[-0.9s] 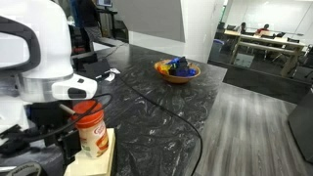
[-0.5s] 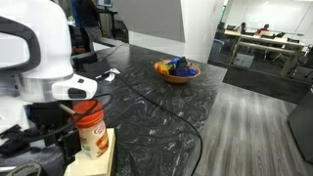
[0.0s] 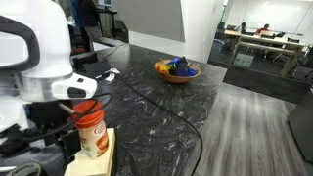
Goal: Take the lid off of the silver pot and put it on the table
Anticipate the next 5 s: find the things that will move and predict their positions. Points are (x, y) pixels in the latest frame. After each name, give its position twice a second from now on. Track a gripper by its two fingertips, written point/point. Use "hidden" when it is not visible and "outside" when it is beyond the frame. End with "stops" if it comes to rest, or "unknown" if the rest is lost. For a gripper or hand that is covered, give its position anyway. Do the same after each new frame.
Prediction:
gripper: (70, 161)/(51, 145) (58, 139)/(36, 126) (38, 124)/(11, 118) (39, 124)/(12, 117) (35, 112)/(7, 109) (50, 94)/(26, 98) (53, 93)/(29, 96) (48, 83)/(24, 86) (49, 84)/(27, 87) (50, 86)/(28, 89) (52, 89)/(30, 92)

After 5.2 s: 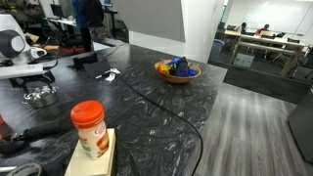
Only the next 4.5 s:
silver pot lid: (41, 92) (41, 92) (41, 92) (40, 89) (48, 80) (72, 79) (83, 89) (82, 99) (81, 104) (81, 104)
gripper: (51, 89)/(29, 92) (47, 90)/(34, 92) (42, 91)/(41, 91) (42, 90)/(41, 90) (48, 77)/(48, 77) (79, 76)/(79, 76) (84, 90)/(84, 90) (82, 97)/(80, 97) (80, 97)/(71, 95) (80, 96)/(69, 95)

